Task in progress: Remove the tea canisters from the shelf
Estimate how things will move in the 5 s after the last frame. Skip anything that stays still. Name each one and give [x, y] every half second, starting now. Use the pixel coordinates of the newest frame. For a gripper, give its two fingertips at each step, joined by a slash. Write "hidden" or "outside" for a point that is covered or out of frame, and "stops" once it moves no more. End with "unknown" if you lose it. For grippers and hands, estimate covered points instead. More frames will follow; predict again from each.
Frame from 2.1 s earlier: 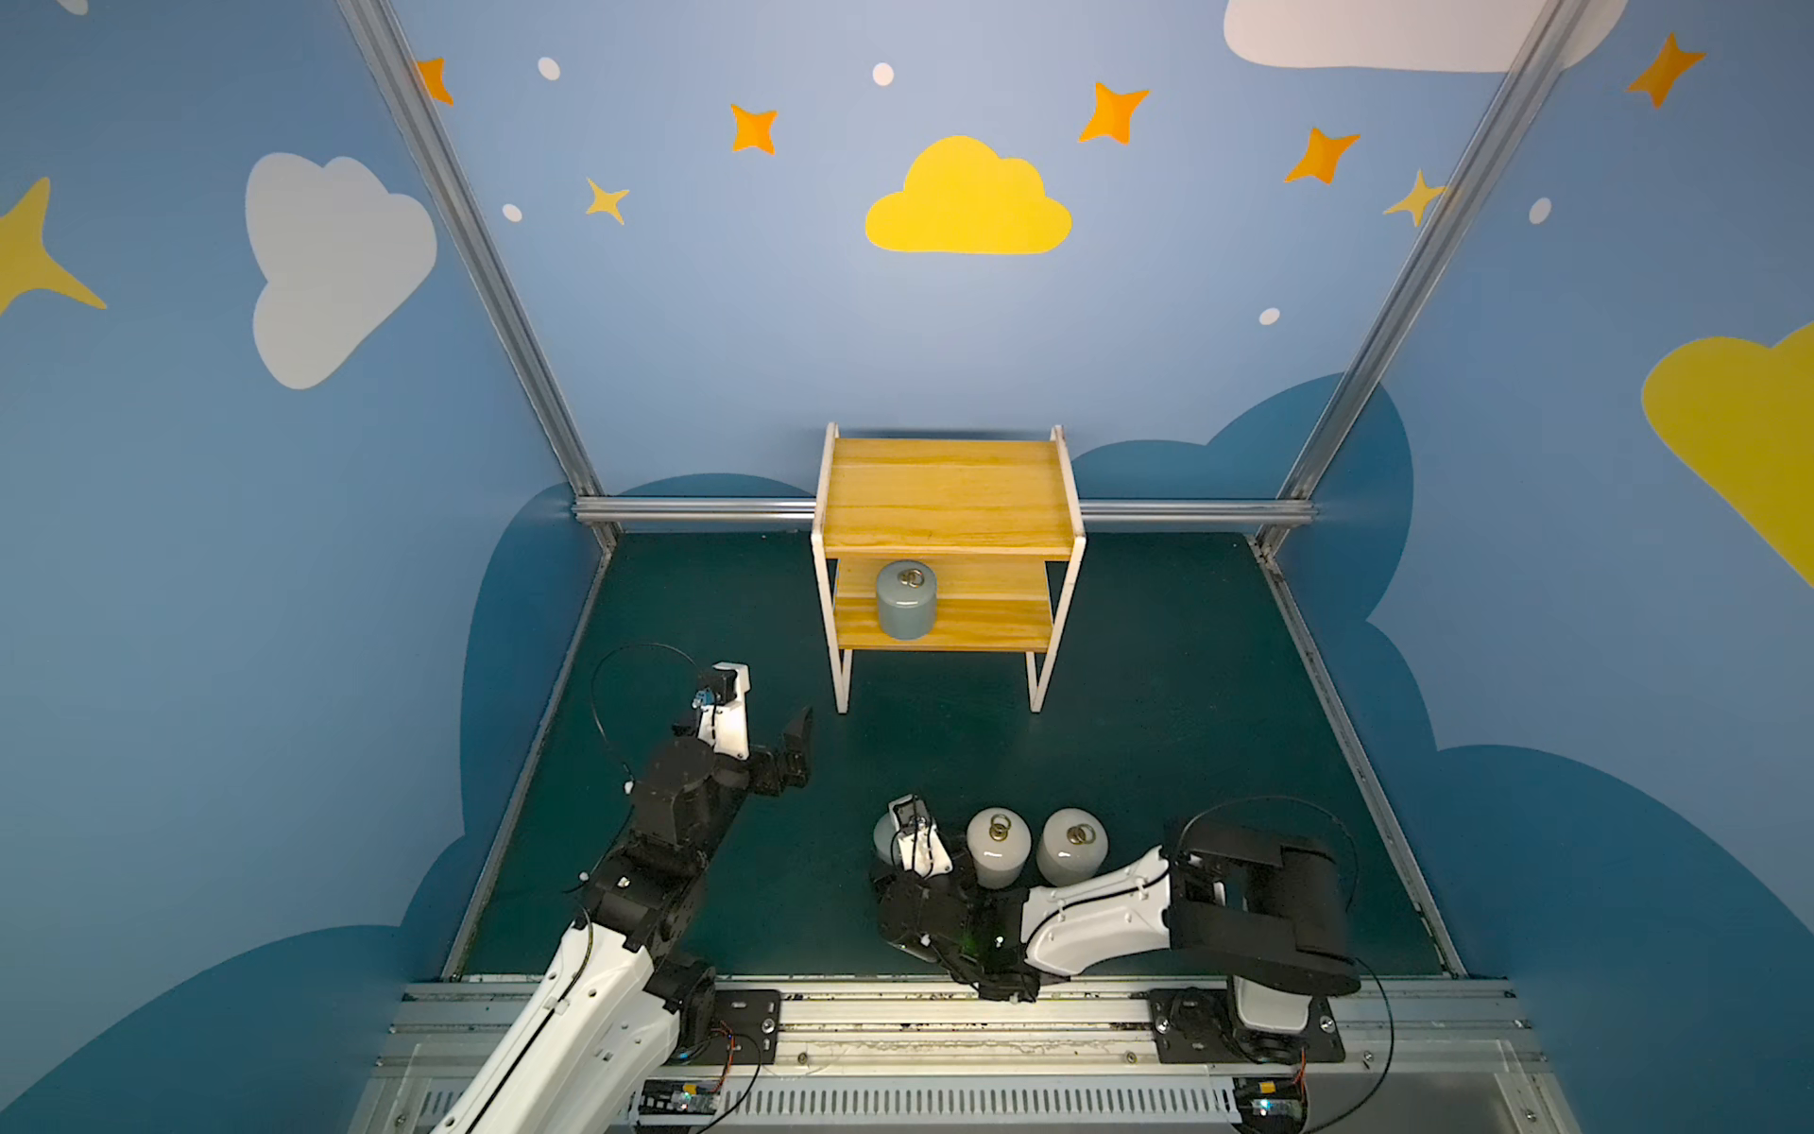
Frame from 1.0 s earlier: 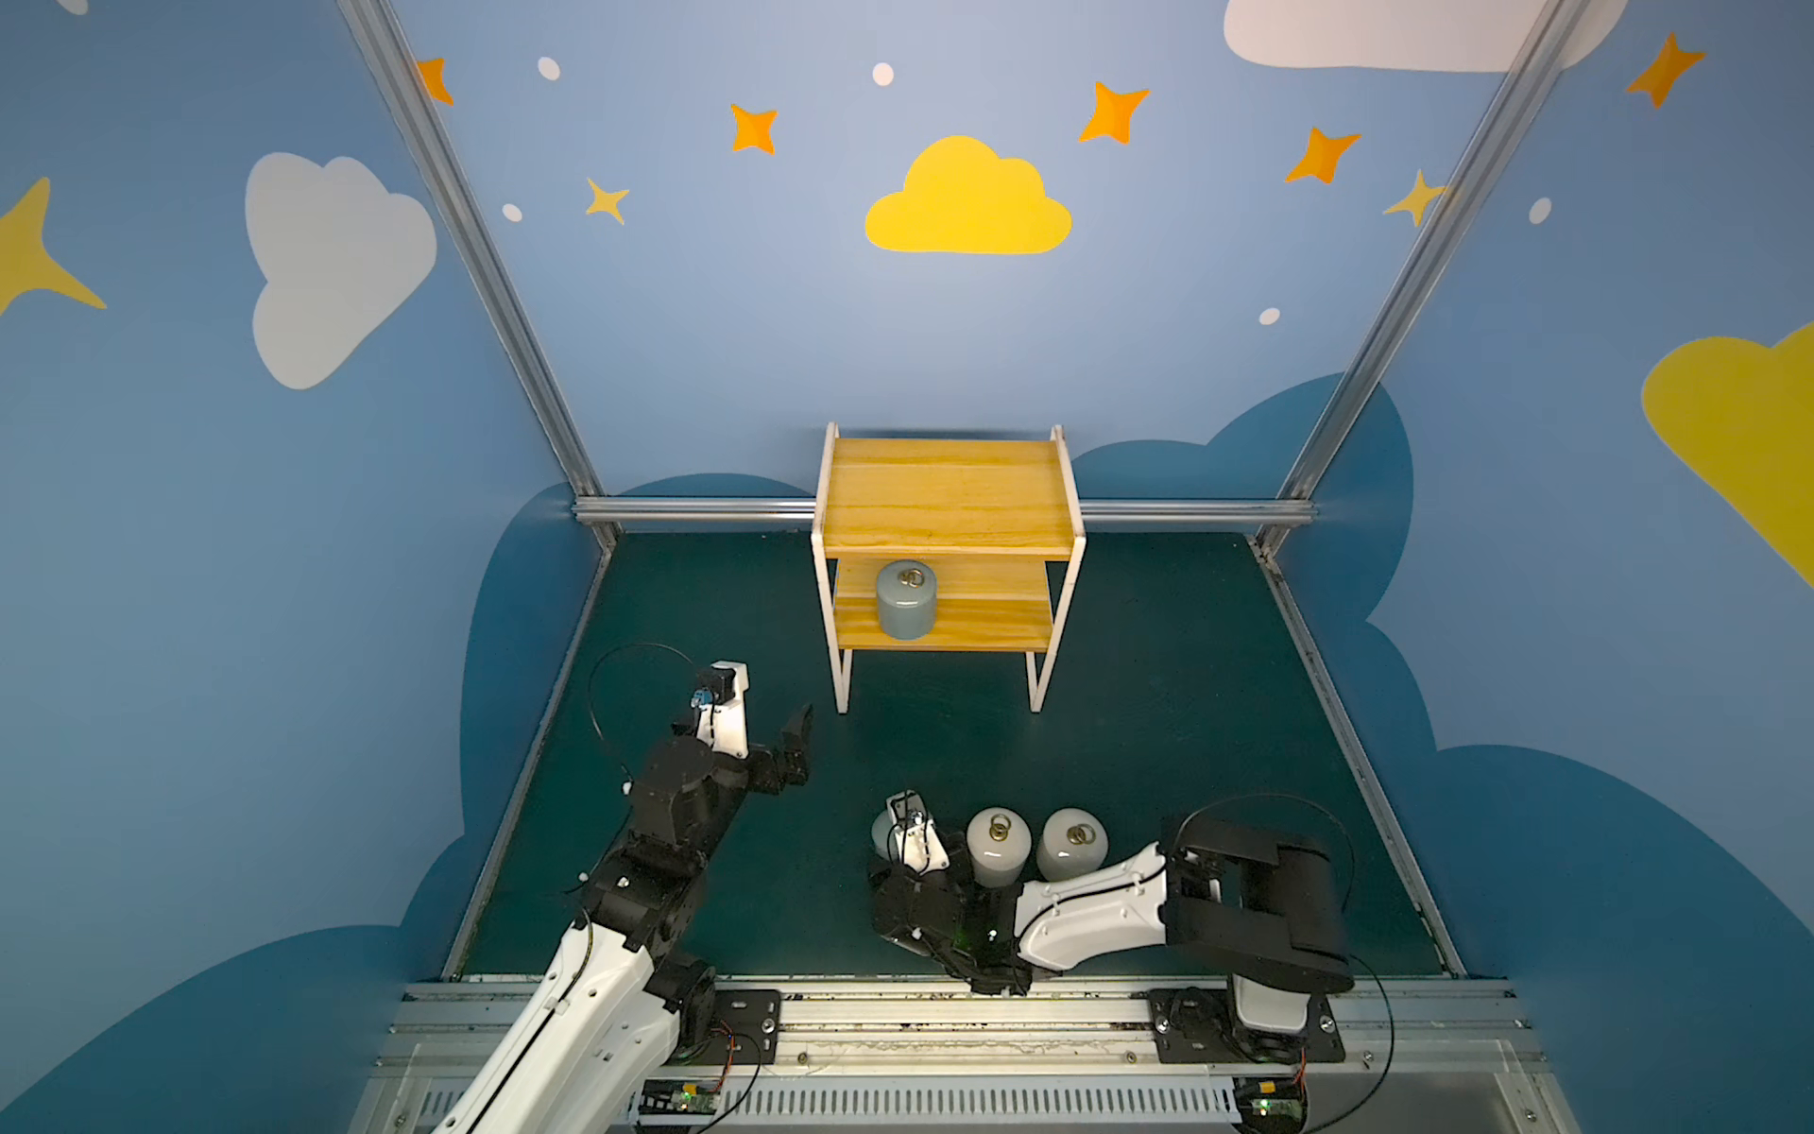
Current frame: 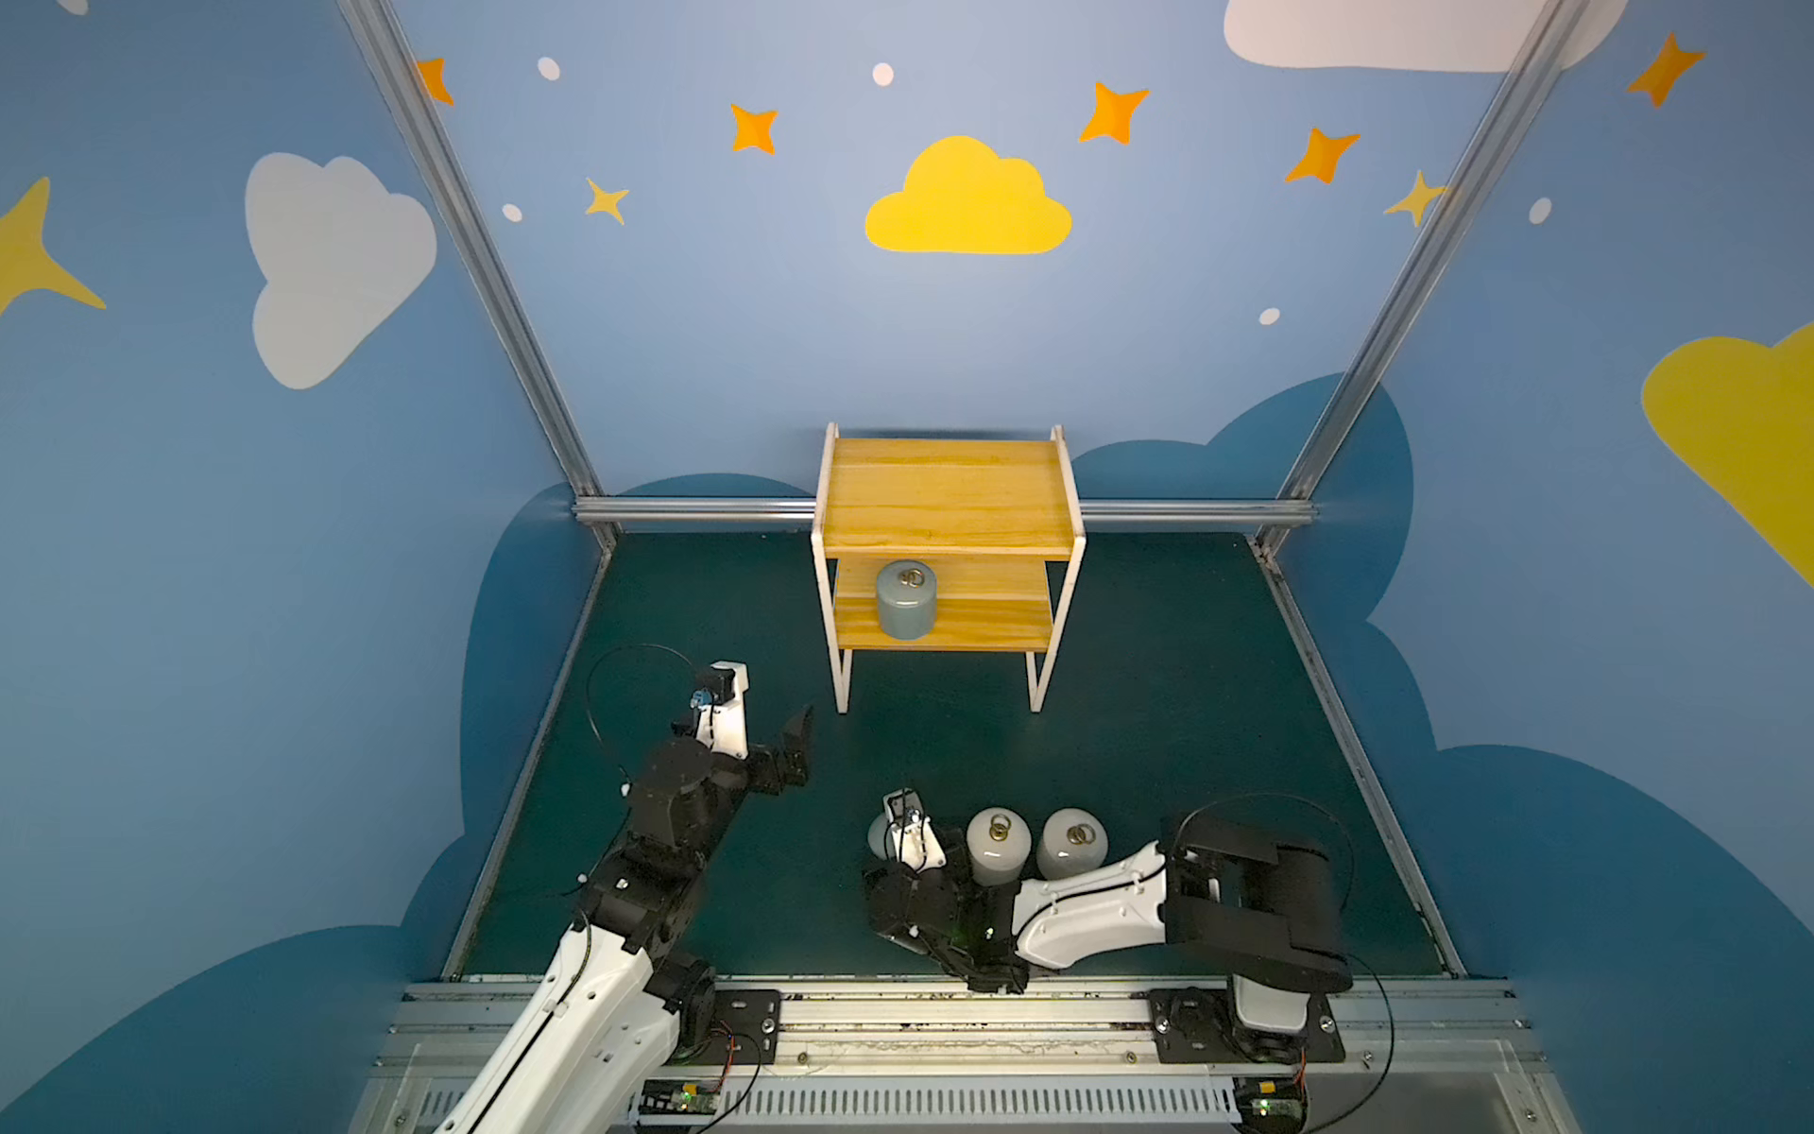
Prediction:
left gripper: [723, 706]/[808, 709] [723, 706]/[808, 706] [723, 706]/[808, 706] [723, 706]/[808, 706] [723, 706]/[809, 706] [723, 706]/[811, 706] [725, 708]/[812, 710] [741, 716]/[826, 720] [790, 717]/[872, 727] [859, 676]/[943, 692] [872, 628]/[959, 644]
right gripper: [867, 856]/[938, 839] [868, 857]/[939, 841] [870, 862]/[943, 847] [869, 867]/[948, 849] [865, 864]/[951, 844] [862, 862]/[955, 840] [860, 840]/[960, 815] [884, 791]/[984, 772] [979, 708]/[1069, 704] [1041, 693]/[1125, 694] [1054, 684]/[1137, 687]

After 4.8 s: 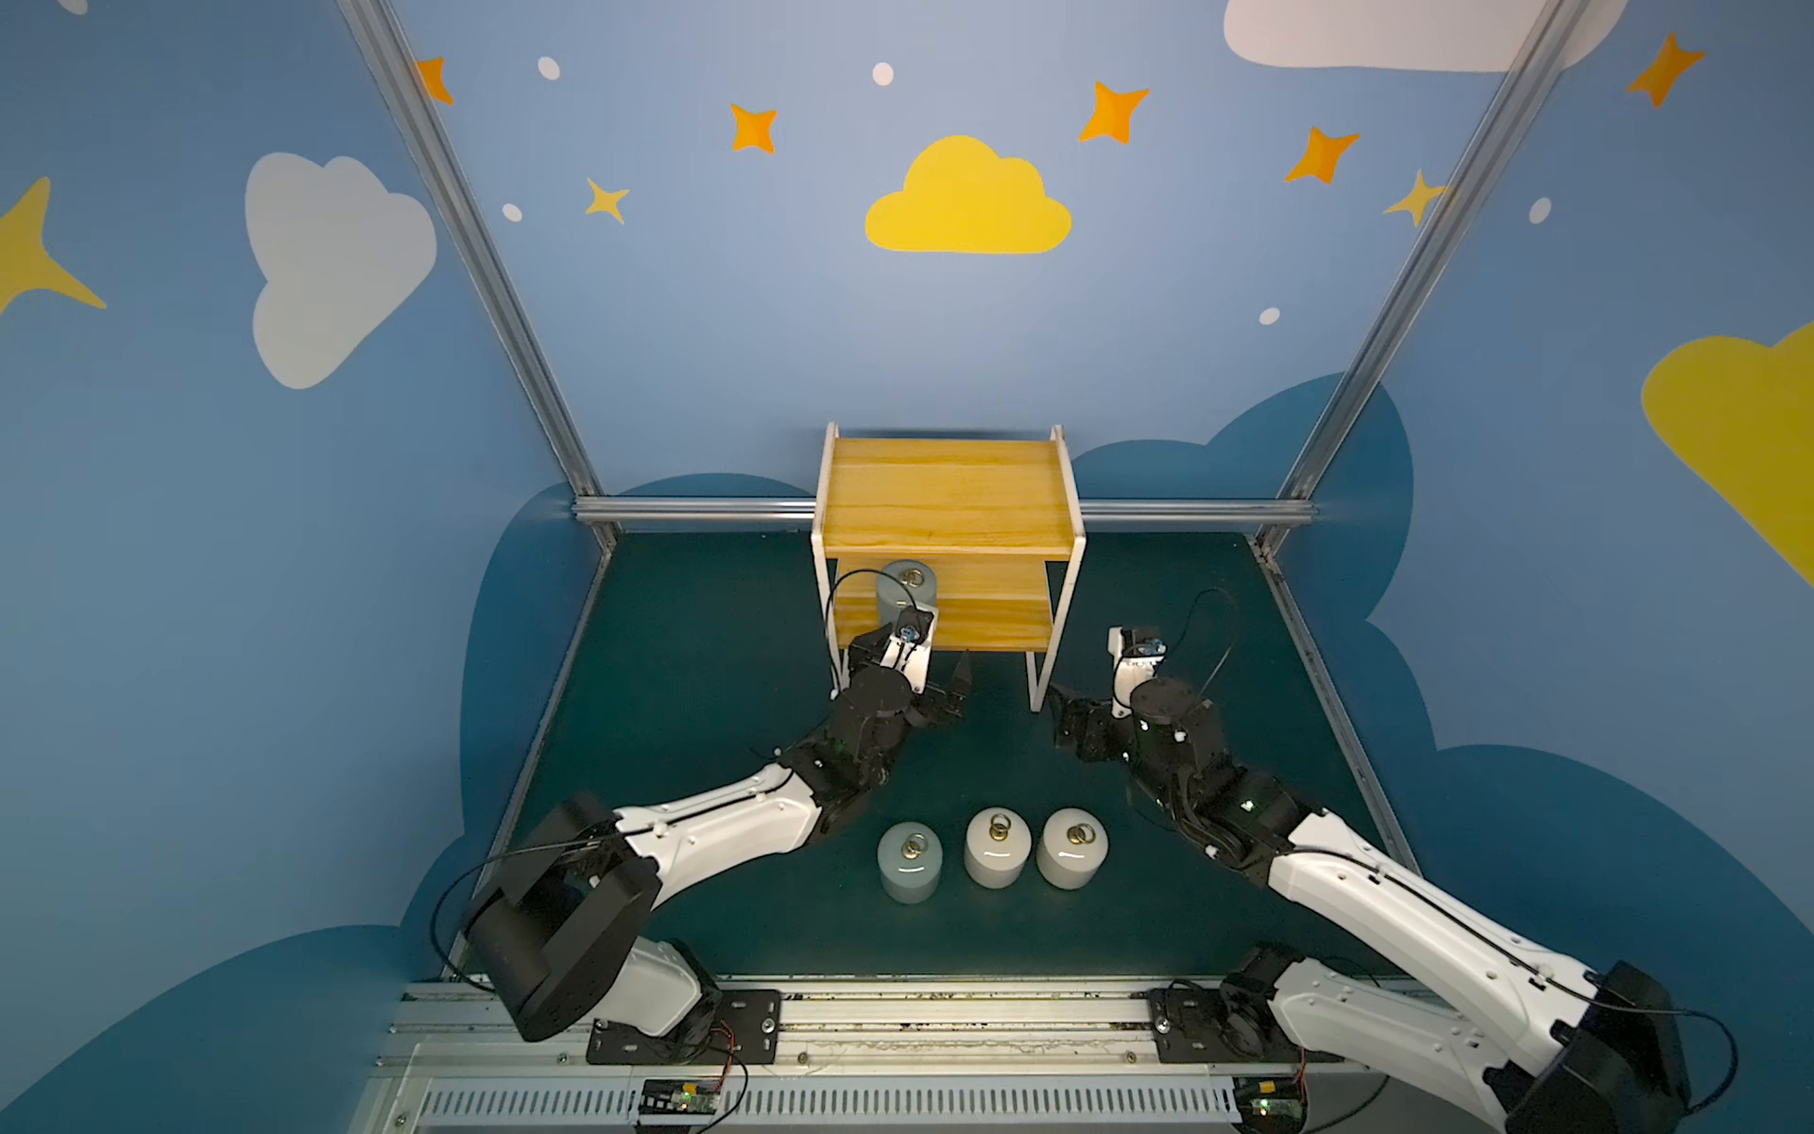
blue-grey tea canister: [907, 598] [907, 598] [907, 598] [907, 598] [909, 596] [910, 595] [909, 602] [901, 632] [881, 674] [845, 731] [825, 772]
left gripper: [876, 641]/[964, 658] [865, 609]/[953, 624] [859, 589]/[947, 604] [861, 585]/[947, 604] [864, 579]/[947, 598] [871, 577]/[943, 595] [872, 588]/[940, 606] [865, 620]/[933, 641] [845, 665]/[914, 686] [808, 722]/[876, 744] [788, 764]/[858, 786]

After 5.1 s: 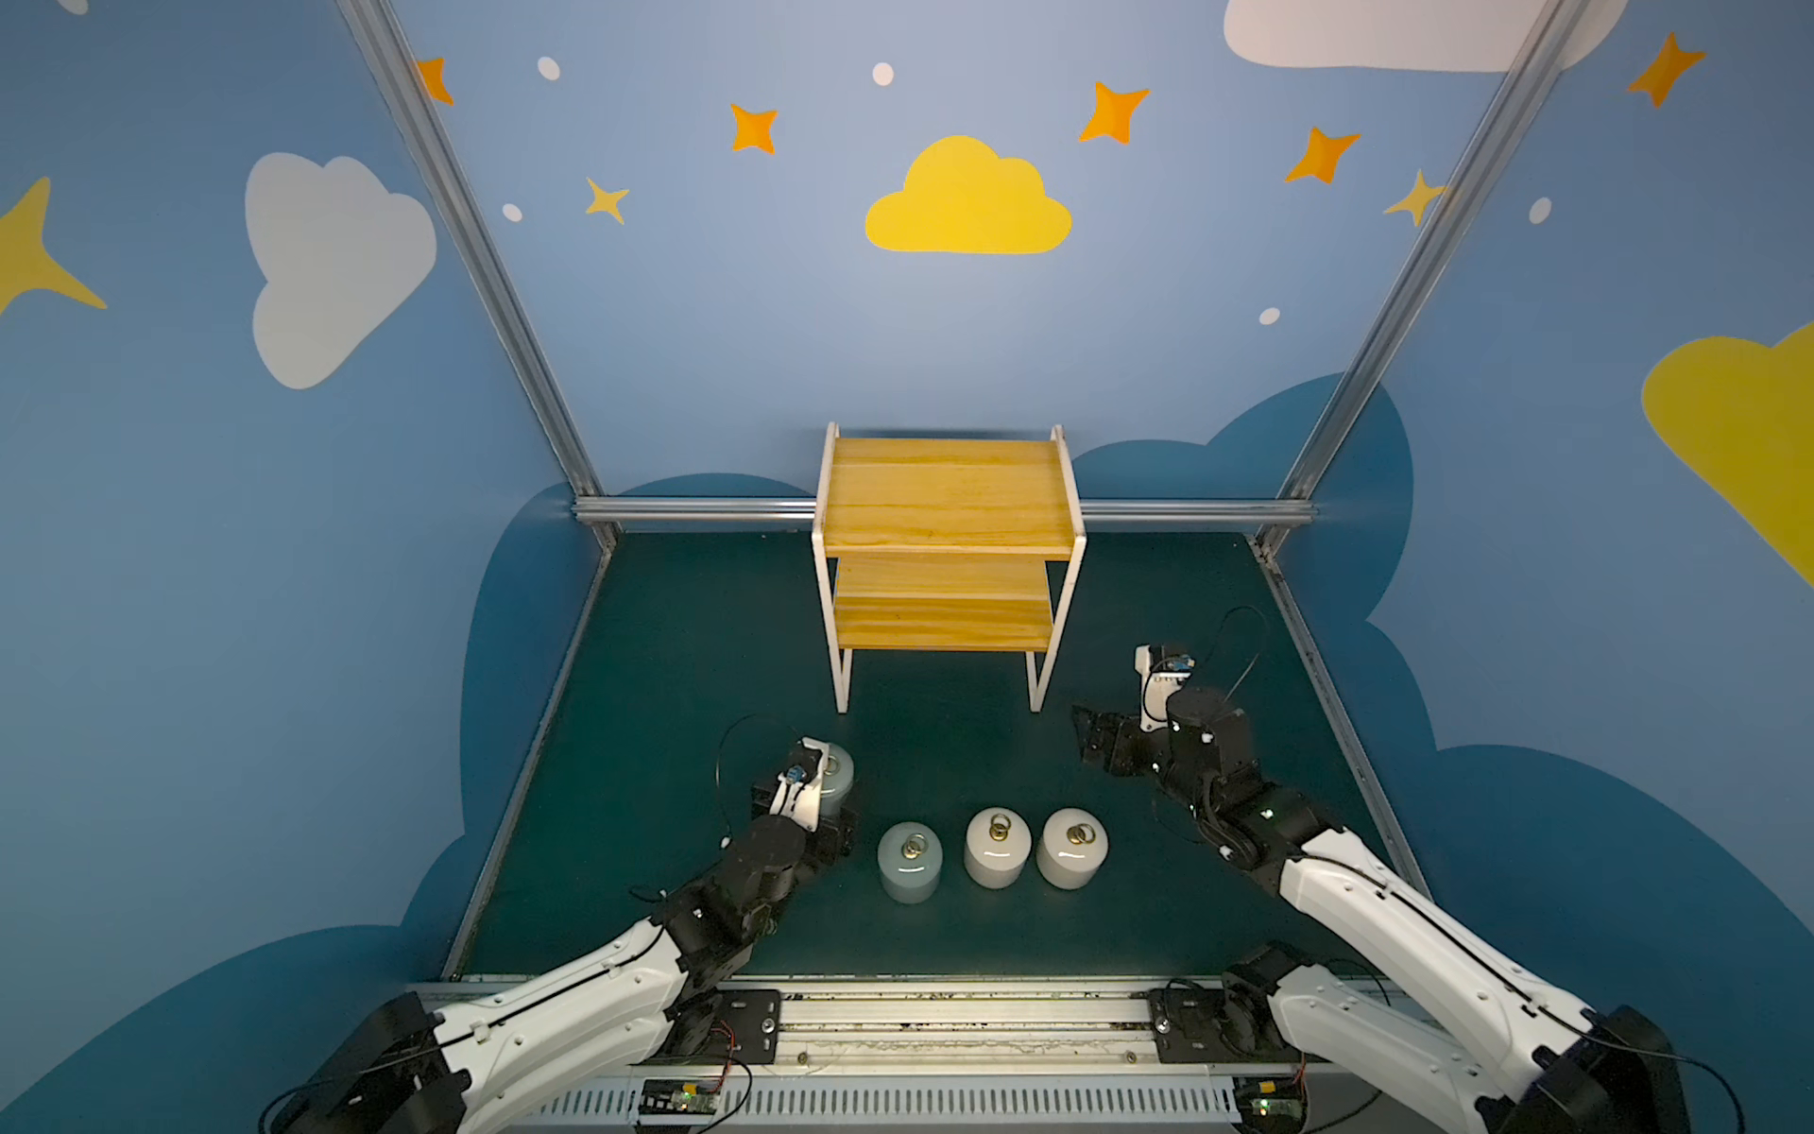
blue-grey tea canister: [822, 780] [822, 802] [823, 816] [825, 828] [825, 830] [825, 833] [827, 838] [828, 844] stops
left gripper: [785, 771]/[856, 794] [785, 794]/[856, 816] [785, 811]/[857, 830] [785, 823]/[859, 840] [787, 826]/[859, 841] [788, 830]/[861, 845] [790, 835]/[862, 850] [791, 842]/[864, 856] stops

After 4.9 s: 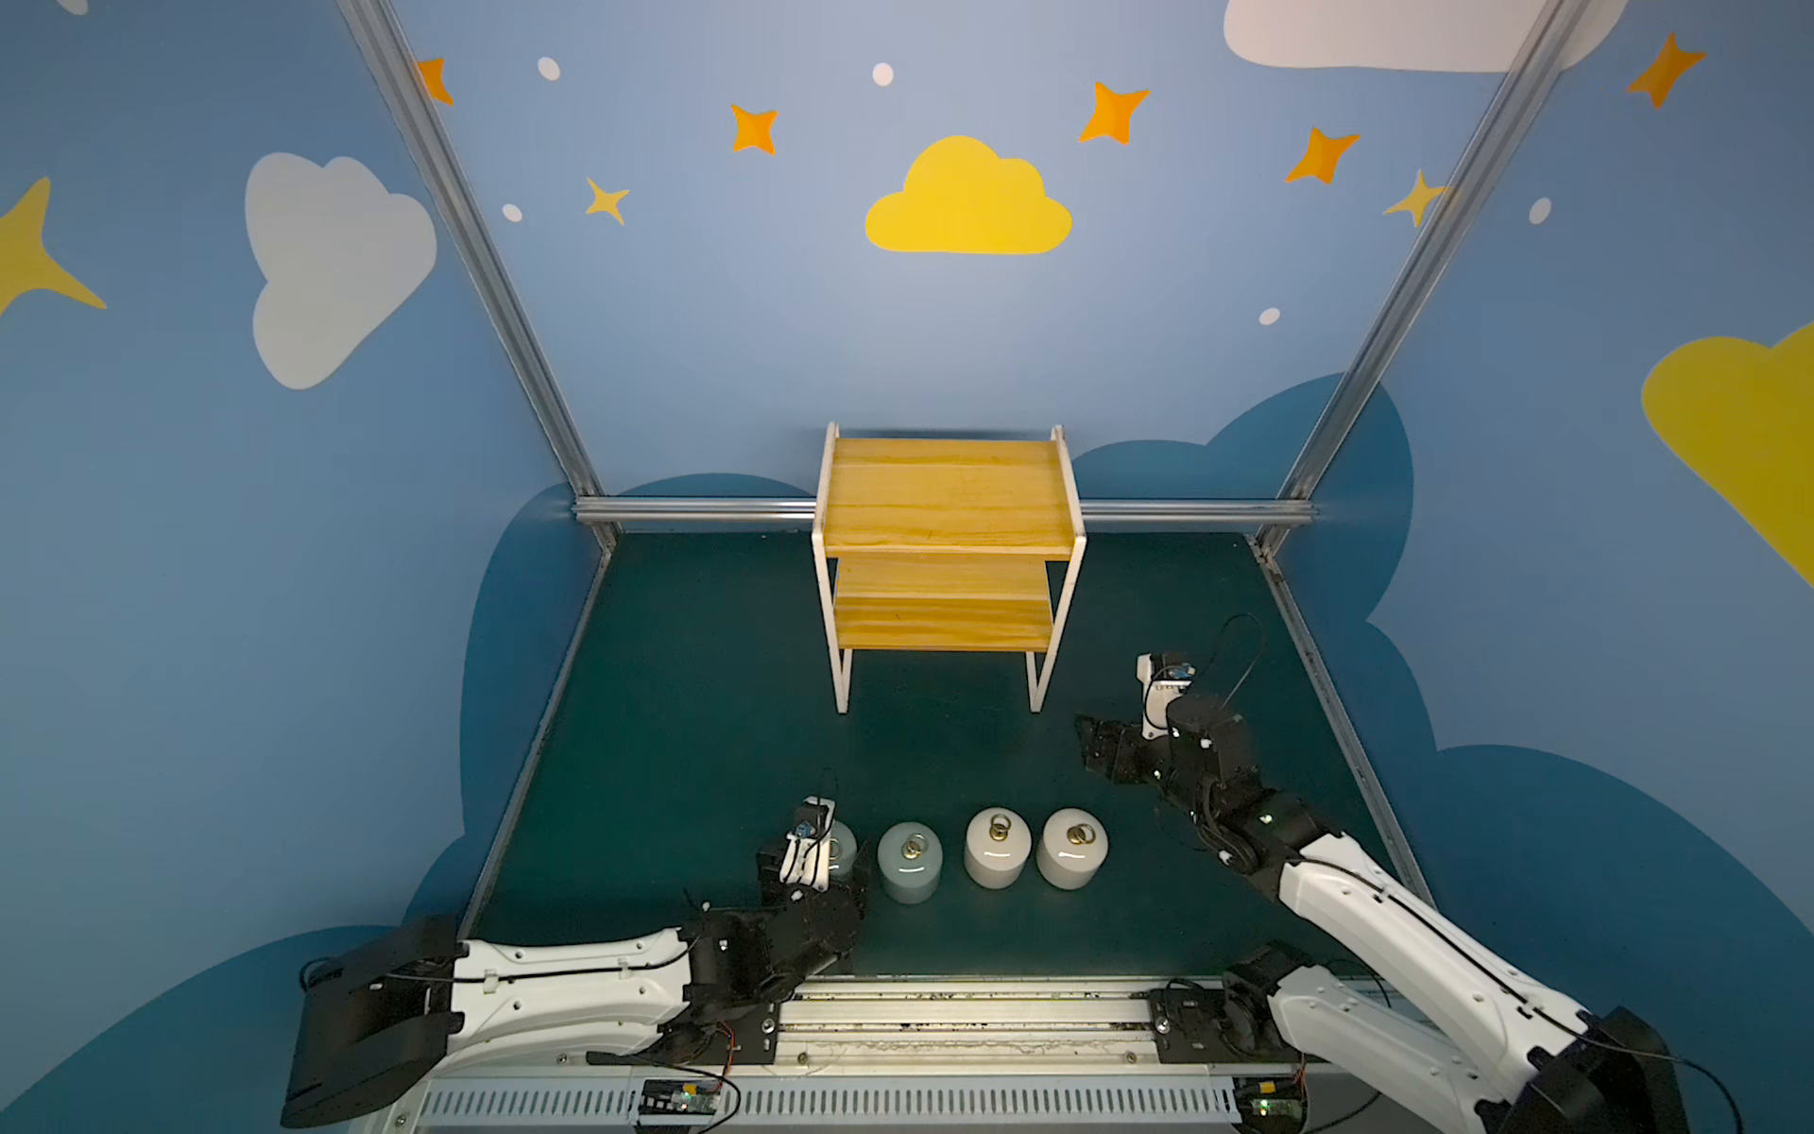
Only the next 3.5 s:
left gripper: [782, 850]/[865, 862] [776, 844]/[865, 858] [774, 833]/[868, 849] [753, 765]/[851, 765] [701, 702]/[783, 695] [689, 689]/[761, 685] stops
right gripper: [1077, 717]/[1156, 717] [1077, 717]/[1156, 717] [1077, 717]/[1156, 717] [1096, 695]/[1175, 696] [1140, 670]/[1213, 675] [1156, 677]/[1227, 681] stops

